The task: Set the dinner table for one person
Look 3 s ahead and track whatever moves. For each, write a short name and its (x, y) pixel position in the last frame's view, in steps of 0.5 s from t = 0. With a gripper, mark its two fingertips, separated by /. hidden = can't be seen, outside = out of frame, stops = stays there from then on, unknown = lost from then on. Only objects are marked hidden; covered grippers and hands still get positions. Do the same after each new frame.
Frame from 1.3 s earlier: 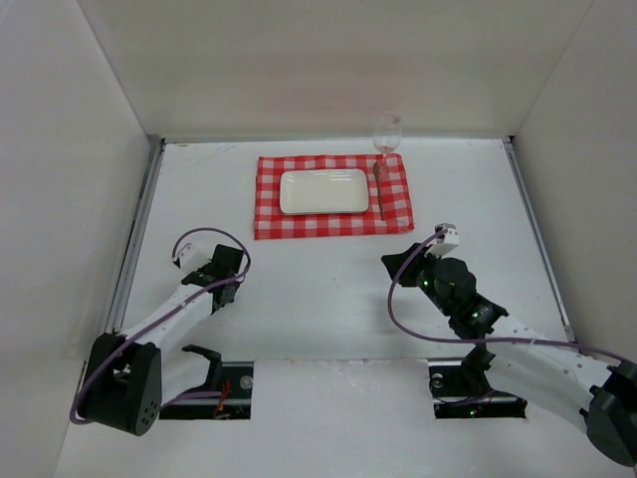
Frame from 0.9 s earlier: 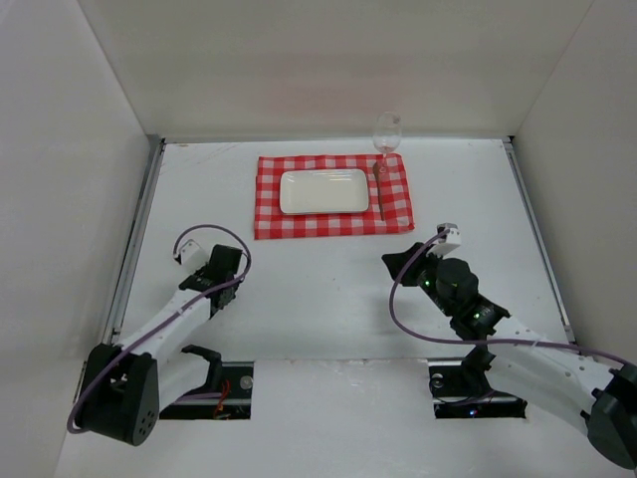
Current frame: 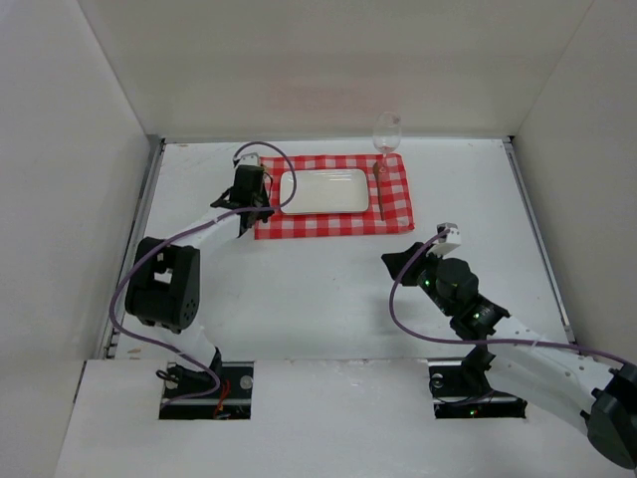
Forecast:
robot's left gripper: (265, 208)/(267, 207) (269, 206)/(271, 205) (271, 208)/(273, 208) (263, 207)/(274, 205) (226, 186)/(258, 173) (225, 279)/(254, 262) (241, 300)/(269, 284)
robot's right gripper: (383, 254)/(390, 255) (384, 253)/(391, 254) (383, 254)/(390, 255) (383, 254)/(390, 255) (387, 254)/(388, 254) (386, 251)/(398, 253) (397, 249)/(411, 253)

